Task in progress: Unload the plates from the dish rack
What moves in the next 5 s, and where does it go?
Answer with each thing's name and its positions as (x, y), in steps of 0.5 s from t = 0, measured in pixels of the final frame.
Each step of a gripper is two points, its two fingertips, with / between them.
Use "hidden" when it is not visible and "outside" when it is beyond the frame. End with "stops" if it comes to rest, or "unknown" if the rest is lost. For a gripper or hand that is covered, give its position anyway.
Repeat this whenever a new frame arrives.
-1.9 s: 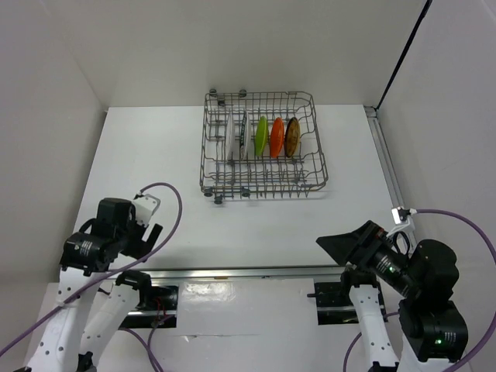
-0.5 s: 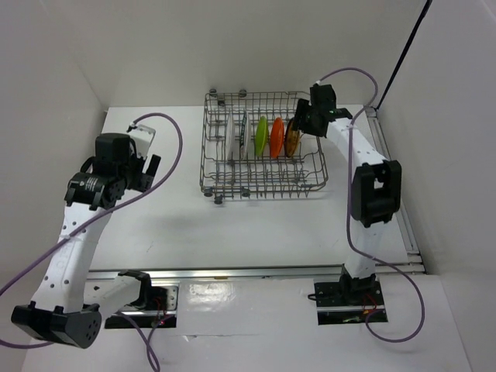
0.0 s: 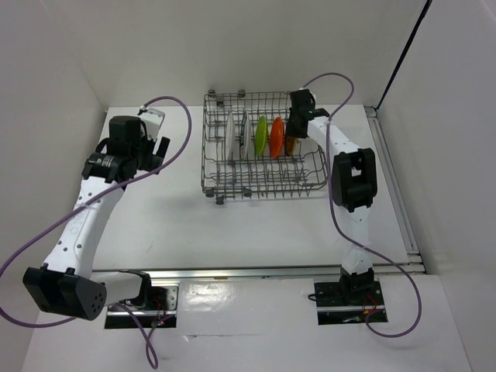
brown and yellow patterned plate: (292, 136) (288, 118) (239, 126) (214, 171) (212, 172) (172, 150) (173, 159) (176, 167) stops
orange plate: (277, 137) (275, 137) (275, 137) hidden hidden (275, 137) (275, 137) (275, 137) (270, 123) (264, 106) (214, 139)
robot's left gripper: (129, 150)/(156, 159) (137, 151)/(163, 161) (171, 153)/(192, 164) (186, 163)/(201, 169) (195, 170)/(195, 170) (157, 155)/(157, 155) (164, 177)/(164, 177) (158, 176)/(167, 169) (148, 172)/(159, 166) (146, 153)/(165, 148) (178, 139)/(192, 139)
robot's right gripper: (291, 135)/(296, 136) (295, 114)/(297, 114) (242, 124)/(244, 123) (213, 170)/(214, 169) (210, 171)/(211, 170) (206, 143)/(220, 141) (267, 107)/(288, 112) (273, 135)/(286, 138) (283, 136)/(284, 136) (284, 99)/(286, 99) (215, 138)/(216, 138)

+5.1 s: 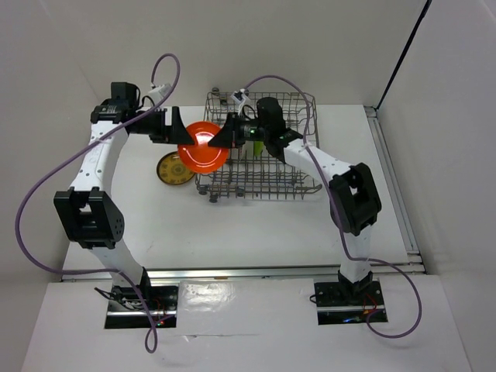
orange plate: (203, 147) (202, 148) (163, 141) (169, 159) (176, 162) (178, 164) (177, 166) (172, 167) stops
green plate: (260, 136) (260, 136) (260, 136) (260, 136) (260, 136) (260, 136) (260, 136) (260, 134) (269, 111) (231, 116) (200, 139)
robot's left gripper: (180, 141)/(194, 142) (189, 148)/(189, 148) (151, 145)/(151, 145) (157, 162)/(157, 162) (165, 165)/(166, 164) (166, 172)/(177, 169) (157, 170)/(171, 168) (155, 165)/(170, 164) (155, 145)/(172, 145) (180, 128)/(195, 130) (186, 138)/(196, 139)
robot's right gripper: (210, 143)/(210, 143) (207, 145)/(208, 145) (216, 122)/(230, 122) (252, 119)/(270, 121) (254, 131)/(272, 134) (254, 131)/(271, 133) (259, 138)/(272, 140) (265, 139)/(267, 139) (269, 126)/(271, 126) (237, 97)/(239, 96) (205, 140)/(206, 140)

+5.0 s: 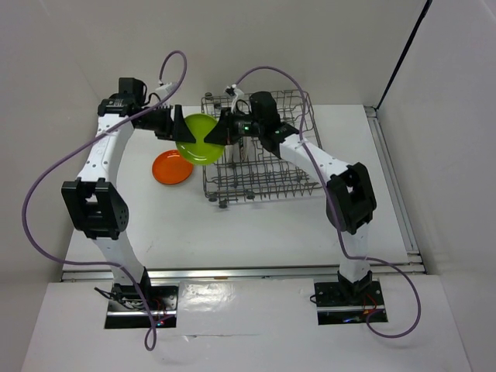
green plate: (200, 139) (195, 135) (166, 148) (169, 158) (172, 162) (176, 164) stops
white plate with teal lettered rim: (245, 136) (245, 136) (245, 136) (245, 136) (245, 136) (245, 136) (245, 136) (245, 136) (246, 126) (229, 91) (198, 133)
robot's left gripper: (188, 139)/(196, 140) (184, 140)/(185, 140) (156, 154)/(157, 154) (158, 166)/(166, 163) (152, 167)/(169, 165) (147, 168)/(164, 169) (141, 151)/(160, 152) (145, 155)/(163, 156) (146, 153)/(164, 154) (155, 136)/(173, 138) (154, 142)/(170, 141)
robot's right gripper: (204, 140)/(205, 140) (200, 139)/(209, 135) (219, 127)/(235, 123) (224, 127)/(241, 123) (226, 128)/(243, 125) (234, 126)/(252, 124) (242, 131)/(255, 130) (248, 141)/(255, 141) (253, 127)/(255, 127) (231, 98)/(233, 97) (196, 153)/(197, 154)

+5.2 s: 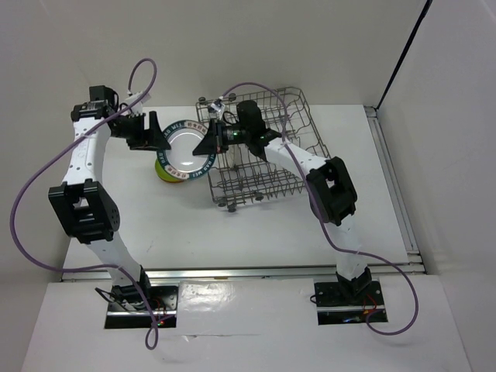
white plate with teal lettered rim: (186, 150) (191, 148) (160, 165) (142, 219) (148, 223) stops
white plate with thin dark rim and centre motif: (230, 143) (230, 143) (230, 143) (230, 143) (230, 143) (232, 143) (231, 134) (212, 111) (171, 167) (175, 173) (160, 194)
robot's left gripper: (157, 148)/(170, 147) (172, 147)/(172, 147) (131, 166)/(131, 166) (123, 218)/(123, 218) (123, 224)/(129, 221) (110, 216)/(123, 213) (101, 192)/(116, 189) (127, 165)/(143, 164) (140, 156)/(156, 156) (155, 169)/(155, 169) (134, 197)/(134, 197)
robot's right gripper: (194, 153)/(195, 153) (197, 152)/(198, 152) (188, 140)/(201, 138) (218, 113)/(239, 114) (226, 132)/(247, 132) (226, 142)/(237, 141) (237, 135)/(238, 135) (217, 108)/(219, 107) (177, 161)/(178, 161) (180, 166)/(180, 166) (169, 172)/(179, 167)

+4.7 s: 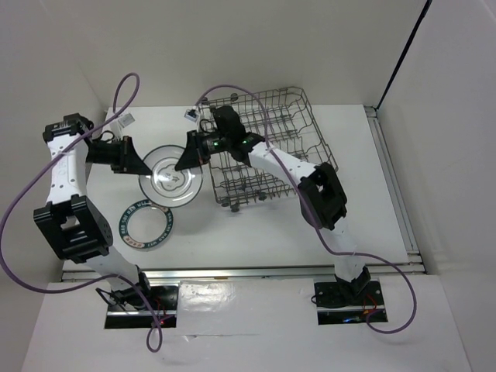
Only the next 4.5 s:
white plate with thin dark rim and centre motif: (171, 176) (153, 206) (143, 225) (146, 226) (150, 226) stops
robot's left gripper: (151, 172)/(151, 172) (118, 209)/(118, 209) (123, 223)/(126, 222) (119, 218)/(130, 216) (122, 217)/(132, 215) (118, 212)/(129, 209) (117, 212)/(128, 209) (116, 209)/(127, 207) (96, 191)/(111, 188) (63, 219)/(94, 217)
robot's right gripper: (176, 168)/(177, 168) (168, 162)/(180, 156) (174, 145)/(188, 135) (220, 128)/(239, 124) (315, 131)/(337, 137) (324, 159)/(335, 162) (322, 170)/(325, 171) (315, 159)/(335, 165) (321, 120)/(345, 130) (329, 149)/(354, 159)

